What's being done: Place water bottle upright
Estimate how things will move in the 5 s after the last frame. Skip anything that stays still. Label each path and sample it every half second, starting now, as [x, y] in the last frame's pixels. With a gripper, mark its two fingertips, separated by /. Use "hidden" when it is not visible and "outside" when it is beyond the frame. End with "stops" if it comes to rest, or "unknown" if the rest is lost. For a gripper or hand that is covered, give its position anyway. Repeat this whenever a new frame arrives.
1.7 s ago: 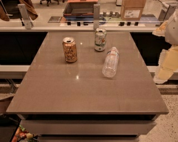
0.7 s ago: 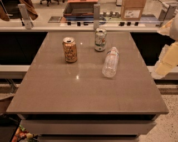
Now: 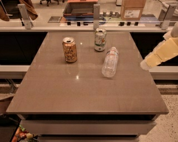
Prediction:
robot gripper with yellow fingers: [143, 66]/[164, 36] [138, 60]/[167, 40] [134, 55]/[169, 44] [131, 49]/[171, 46] [128, 44]/[172, 49] [120, 44]/[167, 51] [113, 45]/[160, 53] [109, 47]/[154, 55] [105, 47]/[147, 56] [101, 49]/[140, 58] [98, 51]/[136, 60]

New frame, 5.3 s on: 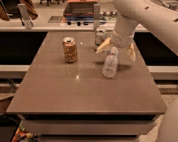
clear plastic water bottle: [111, 62] [111, 62] [111, 62] [112, 62] [112, 62] [113, 62] [116, 61] [119, 59] [123, 57] [128, 53] [132, 50]
robot gripper with yellow fingers: [97, 53]/[134, 60] [99, 55]/[131, 62] [104, 60]/[121, 64] [105, 60]/[120, 63] [105, 60]/[119, 63] [106, 60]/[120, 63] [109, 59]/[122, 63] [112, 55]/[125, 61] [117, 52]/[128, 59] [122, 49]/[133, 57] [127, 45]/[137, 54]

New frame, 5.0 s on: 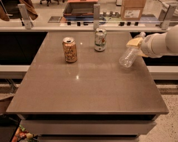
clear plastic water bottle: [132, 50] [138, 47] [148, 44] [149, 41] [156, 35] [161, 29] [161, 25] [158, 21] [158, 21] [157, 22] [151, 26]
robot gripper with yellow fingers: [127, 45]/[137, 54] [133, 42]/[142, 50] [142, 39]/[150, 46] [143, 37]/[152, 44] [149, 32]/[158, 38] [153, 26]/[163, 31] [153, 22]/[166, 26] [151, 18]/[164, 22] [151, 18]/[164, 21] [149, 20]/[163, 22] [143, 26]/[159, 25]

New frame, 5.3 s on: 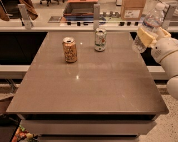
clear plastic water bottle: [148, 29] [144, 34] [141, 36] [140, 36] [138, 37] [131, 42] [124, 49] [119, 53] [115, 56] [113, 58] [111, 59]
robot gripper with yellow fingers: [139, 30]/[156, 27] [135, 36]/[153, 29] [132, 39]/[150, 30] [130, 39]/[148, 31] [128, 39]/[146, 32] [122, 44]/[140, 38] [115, 50]/[133, 46] [110, 54]/[127, 50] [107, 57]/[123, 52] [104, 59]/[121, 53] [103, 60]/[119, 54]

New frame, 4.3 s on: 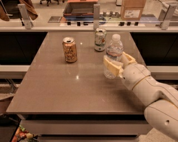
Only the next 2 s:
clear plastic water bottle: [113, 57] [112, 58] [110, 60] [110, 60] [111, 58]
robot gripper with yellow fingers: [105, 58]/[121, 53] [103, 59]/[120, 54] [102, 61]/[119, 55] [101, 61]/[118, 55] [102, 60]/[120, 53]

